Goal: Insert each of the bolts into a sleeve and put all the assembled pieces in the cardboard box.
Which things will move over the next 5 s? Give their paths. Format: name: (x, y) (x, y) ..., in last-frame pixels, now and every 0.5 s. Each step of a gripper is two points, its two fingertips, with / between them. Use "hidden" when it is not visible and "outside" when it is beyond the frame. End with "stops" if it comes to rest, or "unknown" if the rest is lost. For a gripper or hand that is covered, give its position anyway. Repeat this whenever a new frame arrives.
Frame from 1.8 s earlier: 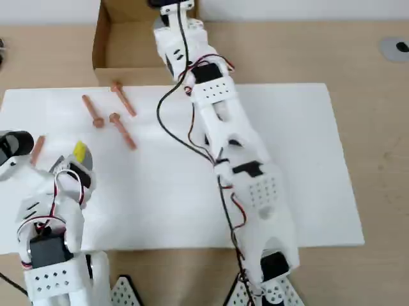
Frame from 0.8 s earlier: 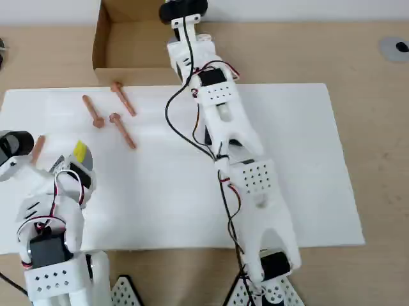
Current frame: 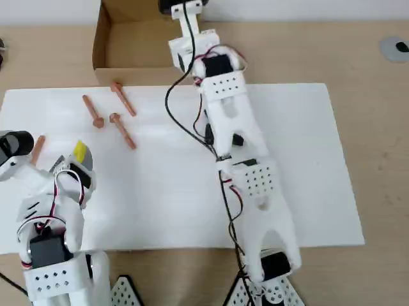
left gripper: (63, 156)/(80, 141) (58, 159)/(84, 146) stops
right gripper: (183, 54)/(198, 51) (220, 80)/(235, 71) (228, 104)/(240, 91) (236, 128)/(246, 111) (234, 140)/(242, 122) (231, 143)/(239, 126) (230, 143)/(238, 127) (231, 143)/(238, 129) (233, 143)/(238, 131) (235, 143)/(239, 132) (241, 139)/(244, 129)

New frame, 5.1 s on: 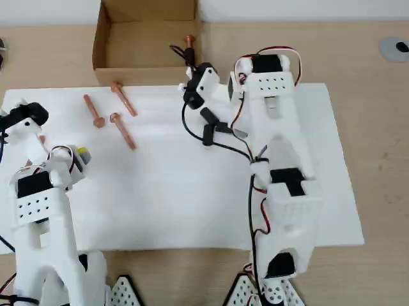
left gripper: (56, 157)/(86, 149) (56, 157)/(86, 147) (34, 156)/(61, 149) (16, 154)/(40, 151) (13, 153)/(35, 154) (17, 157)/(35, 164) (26, 160)/(40, 167) (29, 160)/(39, 163) (22, 154)/(32, 156) (40, 156)/(49, 157) (72, 165)/(82, 166)
right gripper: (244, 136)/(248, 126) (215, 131)/(220, 120) (214, 134)/(219, 124) (213, 136)/(219, 126) (213, 136)/(219, 126) (213, 136)/(219, 126) (213, 136)/(219, 126) (213, 137)/(219, 127) (213, 138)/(219, 128) (213, 138)/(219, 128) (216, 142)/(221, 132)

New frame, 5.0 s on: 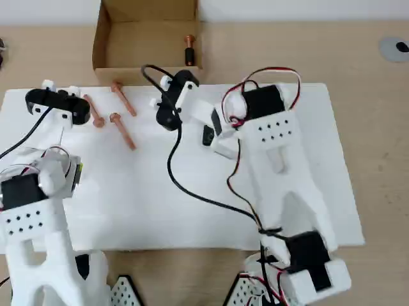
copper bolt: hidden (81, 183) (77, 193) (78, 204) (78, 211) stops
black sleeve: (217, 136) (219, 142) (219, 142) (219, 142) (220, 143) (221, 145) (222, 147) (223, 148) stops
left gripper: (72, 165)/(82, 166) (77, 172)/(88, 173) (75, 170)/(89, 167) (75, 179)/(93, 177) (72, 183)/(97, 179) (68, 180)/(95, 176) (67, 181)/(94, 176) (68, 184)/(95, 179) (69, 187)/(97, 182) (70, 189)/(95, 184) (70, 190)/(92, 185)
right gripper: (216, 142)/(221, 132) (219, 148)/(224, 138) (219, 148)/(224, 138) (219, 148)/(224, 138) (219, 149)/(224, 138) (220, 151)/(225, 141) (221, 152)/(226, 142) (223, 154)/(228, 144) stops

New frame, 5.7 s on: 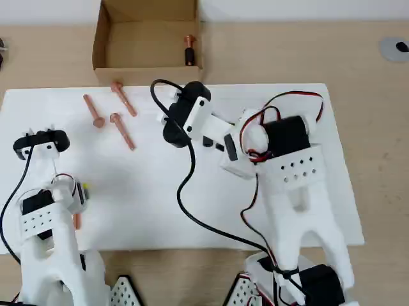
copper bolt: (75, 212) (74, 212) (72, 212) (62, 197) (54, 167) (63, 147) (87, 140) (101, 138) (120, 129) (151, 119) (164, 106)
black sleeve: (225, 150) (225, 150) (225, 151) (225, 150) hidden (247, 108) (234, 122) (199, 134) (188, 143) (182, 147) (176, 150)
left gripper: (70, 191)/(87, 186) (69, 192)/(85, 187) (68, 195)/(82, 192) (56, 182)/(67, 179) (46, 156)/(56, 153) (55, 139)/(65, 136) (77, 131)/(88, 127) (90, 126)/(101, 121) (107, 114)/(118, 110) (141, 103)/(153, 100) (157, 91)/(170, 88)
right gripper: (224, 156)/(229, 145) (224, 156)/(229, 145) (225, 157)/(230, 147) (225, 155)/(230, 145) (227, 121)/(237, 113) (238, 107)/(254, 103) (226, 128)/(243, 123) (192, 139)/(207, 132) (180, 146)/(196, 139) (175, 151)/(189, 142) (169, 155)/(183, 145)

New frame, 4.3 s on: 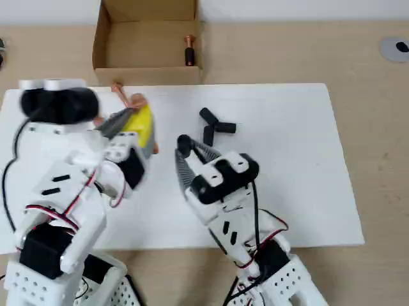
copper bolt: (146, 124) (159, 111) (170, 112) (169, 122) (168, 121) (173, 118) (172, 119) (170, 120) (174, 125) stops
black sleeve: (184, 145) (179, 149) (177, 150) (178, 150) (178, 150) (178, 151) (178, 152) (178, 152) hidden hidden hidden
left gripper: (134, 108)/(146, 105) (151, 96)/(163, 93) (165, 97)/(178, 96) (164, 108)/(177, 108) (162, 107)/(176, 107) (167, 103)/(182, 105) (167, 104)/(181, 105) (164, 105)/(179, 106) (169, 110)/(183, 112) stops
right gripper: (177, 150)/(192, 141) (171, 153)/(186, 144) (170, 155)/(184, 145) stops

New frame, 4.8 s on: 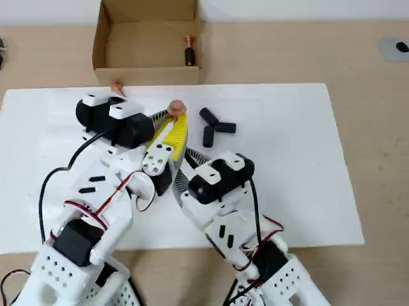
copper bolt: (175, 127) (175, 127) (175, 127) (176, 137) (181, 151) (183, 157) (188, 142) (181, 100) hidden hidden hidden
left gripper: (170, 112)/(185, 114) (170, 113)/(184, 114) (170, 113)/(184, 115) (172, 124)/(185, 126) (175, 141)/(188, 144) (176, 149)/(189, 154) (109, 127)/(127, 124) (84, 133)/(97, 129) (88, 154)/(102, 150) (91, 157)/(104, 154) (91, 159)/(104, 156)
right gripper: (171, 157)/(185, 148) (171, 157)/(185, 148) (171, 157)/(185, 148) (171, 157)/(185, 148) (175, 155)/(190, 146) (177, 154)/(191, 145) (179, 140)/(197, 132) (170, 88)/(186, 80) (153, 31)/(167, 25) (145, 29)/(157, 23) (153, 39)/(166, 32)

